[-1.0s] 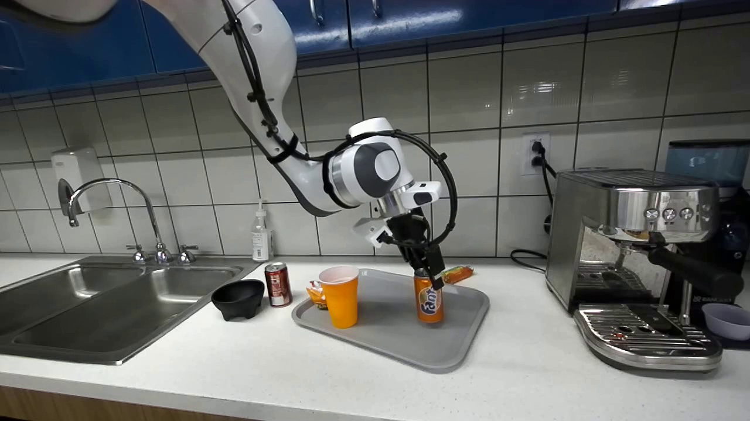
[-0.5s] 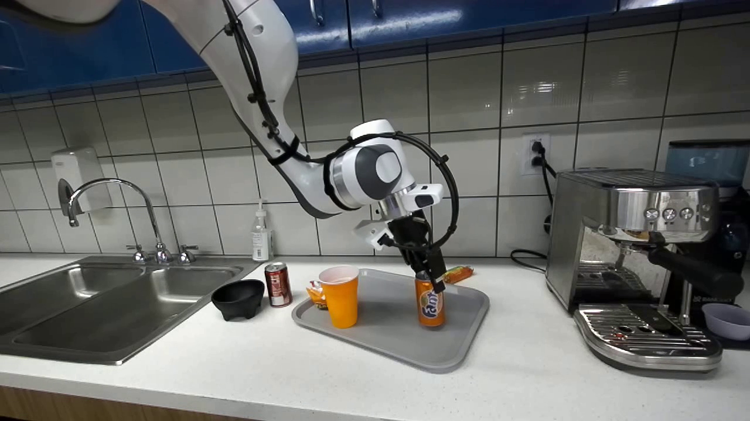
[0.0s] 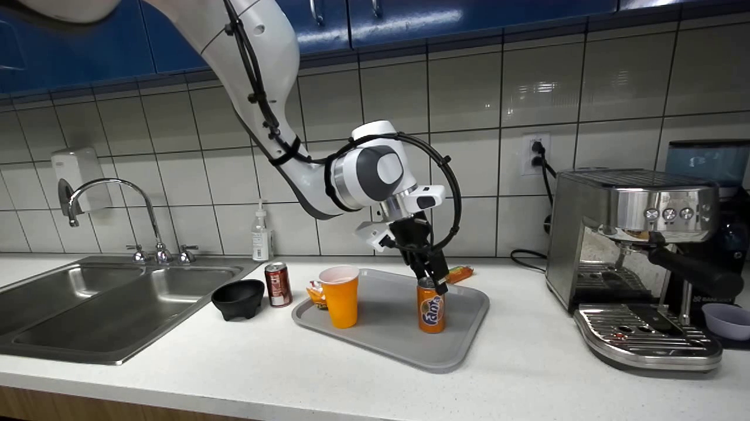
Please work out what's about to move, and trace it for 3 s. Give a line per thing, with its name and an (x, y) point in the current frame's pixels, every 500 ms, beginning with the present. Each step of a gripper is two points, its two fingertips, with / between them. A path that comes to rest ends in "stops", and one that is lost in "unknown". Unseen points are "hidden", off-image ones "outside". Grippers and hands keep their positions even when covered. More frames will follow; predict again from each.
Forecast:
gripper: (444, 292)/(425, 284) (447, 288)/(422, 278) (444, 271)/(417, 263) (434, 260)/(405, 254) (419, 259)/(390, 254) (406, 257)/(375, 252) (398, 255)/(366, 250)

